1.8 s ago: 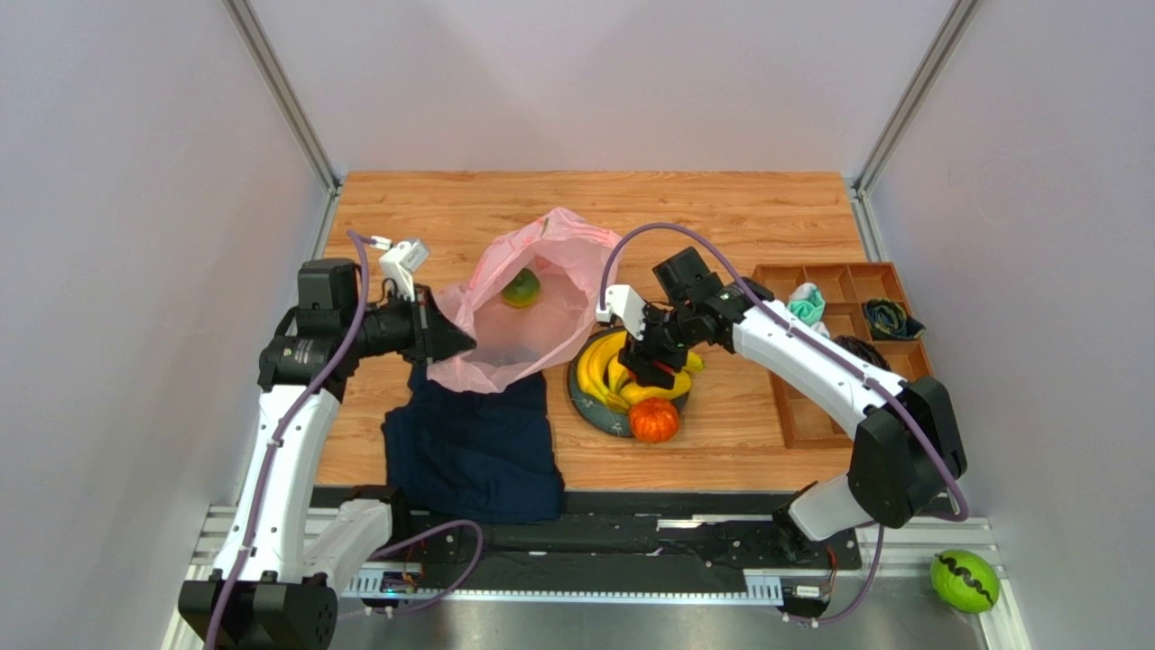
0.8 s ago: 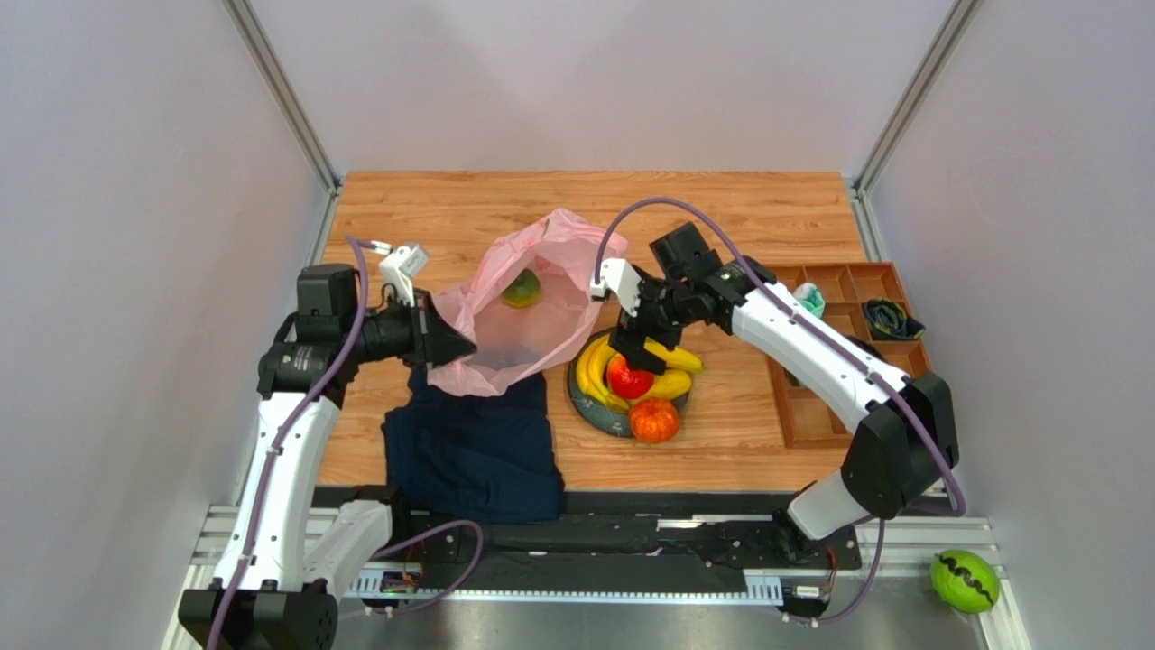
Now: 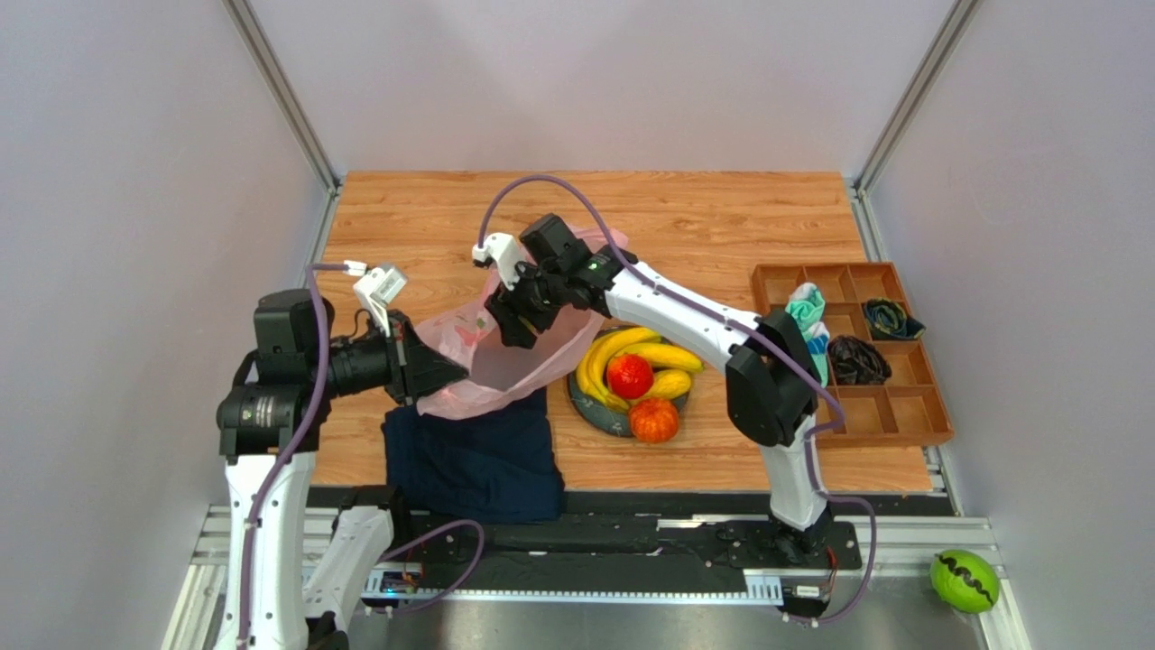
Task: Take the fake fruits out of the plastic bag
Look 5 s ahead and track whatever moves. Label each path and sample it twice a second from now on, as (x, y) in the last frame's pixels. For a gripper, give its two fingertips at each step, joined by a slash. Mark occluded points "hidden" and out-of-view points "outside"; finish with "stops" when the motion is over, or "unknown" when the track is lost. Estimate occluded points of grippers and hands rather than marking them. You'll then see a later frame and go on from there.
pink plastic bag: (516, 336) (493, 350) (472, 356) (454, 358) (451, 350) (465, 334) (482, 337) (482, 353) (465, 353) (469, 356) (509, 352)
green fake fruit: hidden hidden (464, 347) hidden hidden hidden (469, 328) (476, 339) (478, 339) hidden (512, 330)
dark blue cloth: (473, 441) (473, 441) (473, 441) (473, 441) (473, 441) (473, 441) (473, 441) (473, 441) (473, 441) (483, 441) (501, 438)
robot's left gripper: (468, 370)/(468, 370) (465, 406)/(465, 406) (465, 414)/(465, 414) (465, 406)/(465, 406) (462, 400)/(462, 400) (459, 392)/(459, 392) (449, 396)/(449, 396) (448, 403)/(448, 403) (453, 394)/(453, 394) (448, 391)/(448, 391) (435, 356)/(435, 356)
robot's right gripper: (507, 340)/(523, 312) (487, 342)/(515, 308) (457, 363)/(485, 329) (415, 350)/(443, 321) (430, 353)/(434, 349) (510, 275)/(511, 273) (528, 338)/(532, 327) (484, 377)/(506, 339) (429, 348)/(460, 317) (457, 353)/(457, 352) (527, 341)/(530, 337)

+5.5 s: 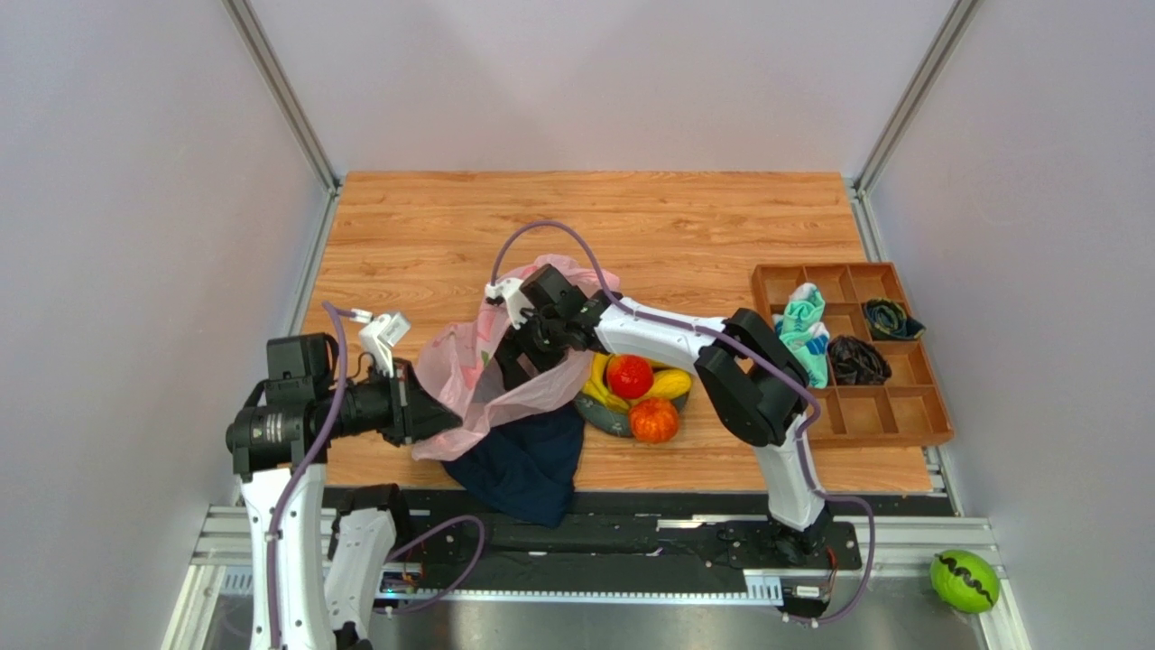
pink plastic bag: (511, 358) (498, 358) (492, 352) (491, 348) (491, 346) (488, 331) (486, 299) (491, 258) stops
green fake fruit: hidden hidden (487, 323) hidden hidden (505, 323) (553, 324) (639, 327) stops
robot's left gripper: (462, 418)/(462, 418) (469, 424)/(469, 424) (472, 425)/(472, 425) (472, 423)/(472, 423) (473, 424)/(473, 424) (473, 413)/(473, 413) (462, 303)/(462, 303) (457, 286)/(457, 286) (452, 294)/(452, 294) (453, 302)/(453, 302) (454, 308)/(454, 308)
robot's right gripper: (507, 387)/(534, 358) (496, 353)/(530, 326) (482, 327)/(518, 300) (471, 332)/(499, 309) (473, 337)/(490, 321) (495, 338)/(510, 319) (558, 322)/(567, 294) (646, 344)/(662, 324) (649, 347)/(665, 328) (647, 349)/(666, 329) (644, 361)/(673, 331)

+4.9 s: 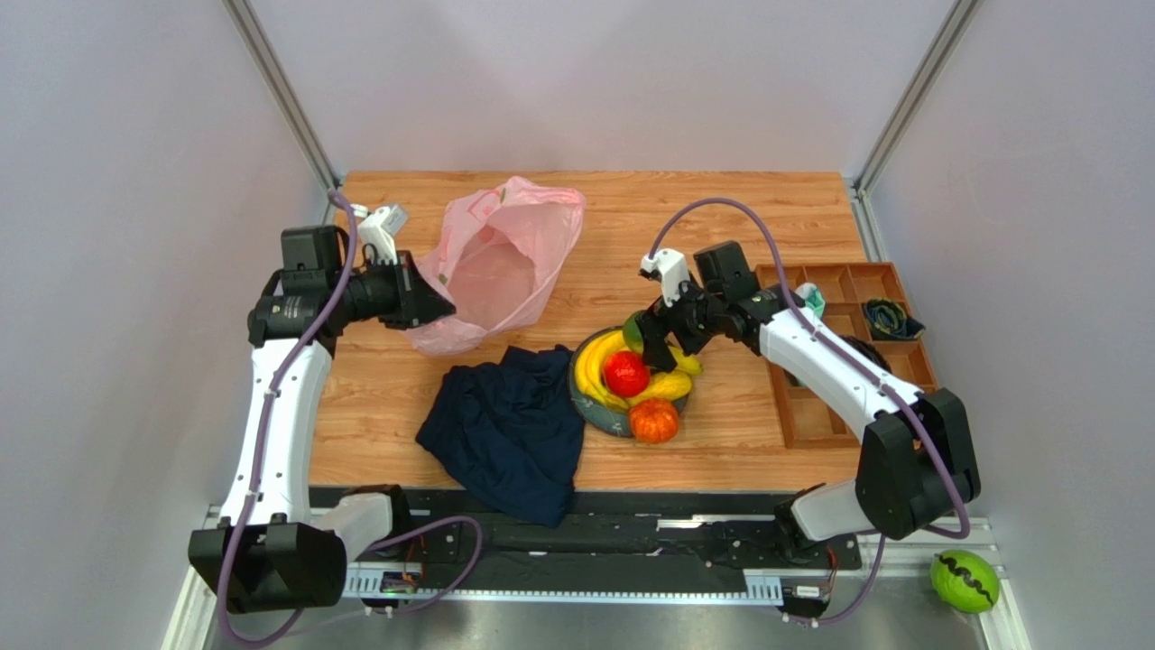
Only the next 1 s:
pink plastic bag: (494, 265) (494, 269) (471, 262)
robot's left gripper: (454, 308)/(454, 308) (451, 308)/(451, 308) (404, 269)/(406, 270)
robot's right gripper: (644, 361)/(673, 331) (658, 374)/(686, 339) (711, 326)/(759, 303)

